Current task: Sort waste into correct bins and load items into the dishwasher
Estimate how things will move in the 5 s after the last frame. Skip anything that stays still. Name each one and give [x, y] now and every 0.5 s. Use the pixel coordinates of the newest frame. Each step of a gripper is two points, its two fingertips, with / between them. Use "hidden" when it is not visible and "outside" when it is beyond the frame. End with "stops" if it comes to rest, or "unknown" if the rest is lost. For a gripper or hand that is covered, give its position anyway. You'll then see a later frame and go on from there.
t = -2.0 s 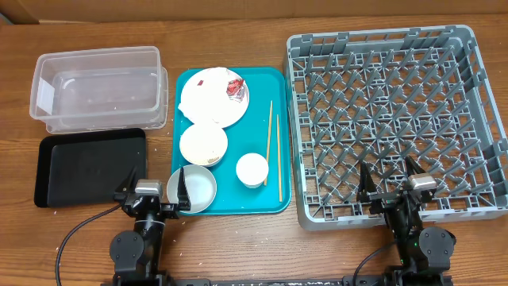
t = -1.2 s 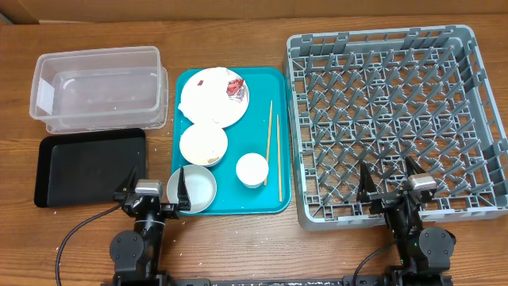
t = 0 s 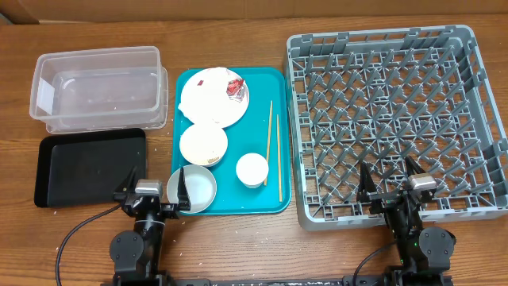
crumpled white napkin: [204, 98] [204, 98] [204, 98] [204, 98] [204, 98] [204, 98] [204, 98] [201, 91] [188, 87] [136, 93] [129, 94]
red wrapper: [234, 88] [234, 88] [234, 88] [234, 88] [234, 88] [234, 88] [234, 88] hidden hidden hidden [109, 95]
robot's left gripper: [137, 167]/[180, 169] [138, 165]/[181, 168] [137, 153]/[186, 164] [142, 107]/[189, 124] [168, 67]/[206, 81] [196, 69]/[227, 81] [209, 87]/[238, 102] [222, 97]/[222, 97] [194, 61]/[195, 61] [123, 76]/[126, 74] [112, 75]/[140, 63]
robot's right gripper: [364, 164]/[407, 157] [364, 163]/[407, 156] [377, 158]/[427, 150] [387, 147]/[441, 138] [376, 106]/[423, 99] [348, 119]/[385, 115] stops

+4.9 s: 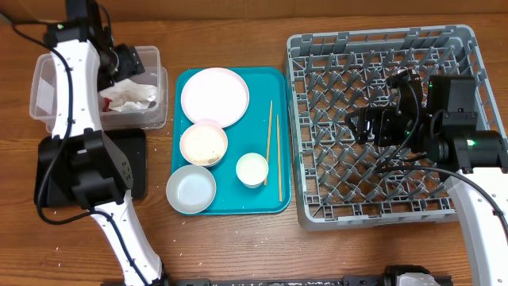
white cup: [252, 170] [252, 170] [252, 170] [255, 153] [258, 128] [261, 103] [263, 96] [261, 95] [281, 124] [303, 158] [322, 188]
robot's left gripper: [114, 81]/[141, 69] [121, 55]/[150, 46] [196, 122]/[224, 124] [238, 159]/[252, 164] [244, 158]/[244, 158] [243, 104]/[243, 104] [248, 100]/[248, 100] [248, 101]/[249, 101] [241, 109]/[248, 102] [195, 92]/[213, 87] [178, 80]/[201, 78]
robot's right gripper: [347, 121]/[384, 116] [347, 121]/[384, 116] [347, 119]/[384, 114] [347, 119]/[384, 114] [341, 120]/[374, 116] [311, 109]/[323, 98] [275, 110]/[279, 91] [266, 109]/[270, 91] [284, 95]/[290, 84] [320, 137]/[341, 140] [323, 189]/[349, 193]

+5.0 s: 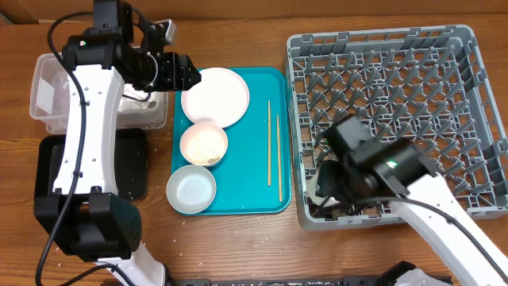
white cup: [322, 188] [323, 199] [325, 203] stops
pink bowl: [203, 145] [203, 145] [203, 145] [203, 147] [202, 150] [183, 147] [151, 141] [119, 144] [112, 154] [106, 155] [101, 143]
rice: [206, 147] [206, 147] [206, 147] [204, 151] [203, 154] [182, 152] [149, 145] [116, 148] [107, 159] [102, 166] [102, 168]
robot's left gripper: [178, 80]/[201, 78] [185, 84]/[211, 86] [208, 112]/[227, 114] [222, 142]/[230, 142] [226, 151]/[226, 151] [224, 135]/[224, 135] [190, 114]/[190, 114] [132, 131]/[132, 131] [118, 137]/[119, 137] [115, 144]/[115, 144] [94, 133]/[94, 133]
robot's right gripper: [323, 188]/[350, 193] [312, 189]/[351, 195] [330, 117]/[371, 128] [353, 109]/[394, 121] [353, 108]/[394, 120] [353, 107]/[394, 119] stops

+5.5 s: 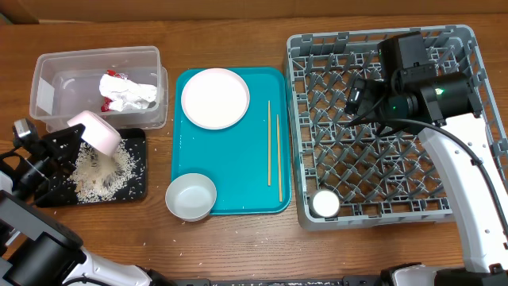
pink bowl: [95, 132] [95, 131] [101, 139] [133, 108] [208, 133] [231, 153] [231, 152] [232, 152] [242, 124] [278, 60] [358, 17]
robot's left gripper: [84, 126]/[84, 126] [82, 125]/[82, 124] [89, 131]/[89, 131] [146, 98]/[146, 98] [230, 135]/[230, 135] [233, 147]/[244, 149] [176, 87]/[199, 84] [128, 85]/[155, 74] [121, 87]/[159, 72] stops
robot's right gripper: [354, 104]/[395, 115] [354, 104]/[395, 115] [354, 104]/[395, 115] [354, 104]/[395, 115] [354, 103]/[395, 114] [351, 101]/[392, 111] [279, 108]/[312, 109] [249, 145]/[271, 142] [256, 151]/[256, 151] [333, 39]/[333, 39] [383, 13]/[383, 13]

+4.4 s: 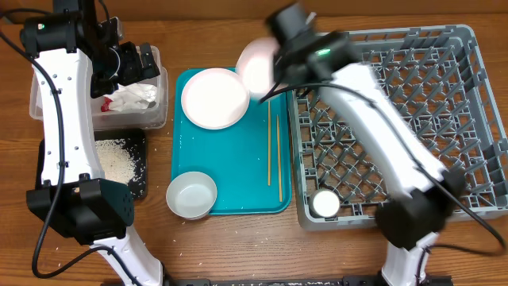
pink bowl: [262, 68] [342, 25] [356, 29] [350, 35] [341, 43] [330, 52] [320, 61] [320, 61] hidden [320, 61] [320, 61]
pale grey bowl: [191, 195] [191, 195] [191, 195] [191, 195] [191, 195] [191, 195] [191, 195] [196, 191] [252, 126] [337, 76] [372, 75]
robot's right gripper: [291, 77]/[291, 77] [387, 6]/[387, 6] [370, 34]/[370, 34] [368, 37]/[368, 37] [332, 61]/[353, 46] [263, 90]/[294, 77] [212, 161]/[233, 156] [222, 186]/[224, 186] [266, 140]/[266, 140] [378, 72]/[378, 72] [393, 85]/[393, 85]

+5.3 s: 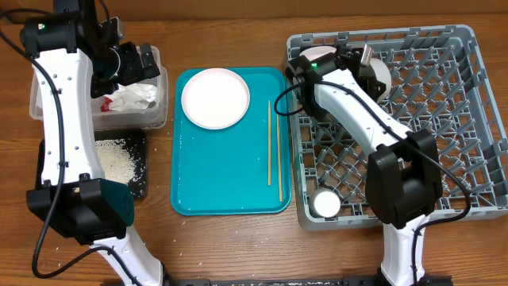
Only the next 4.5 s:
pale grey bowl: [373, 79] [355, 95] [335, 114] [333, 122] stops
pink plate: [215, 98] [215, 98] [215, 98] [215, 98] [216, 104] [233, 107] [311, 75] [361, 59] [367, 69] [372, 79]
robot's right gripper: [385, 89]/[385, 89] [364, 104]/[366, 104] [311, 109]/[345, 105] [238, 84]/[265, 85] [243, 115]/[256, 118] [258, 113]/[258, 113] [363, 52]/[364, 52] [428, 55]/[428, 55] [405, 69]/[425, 67] [352, 50]/[399, 49]

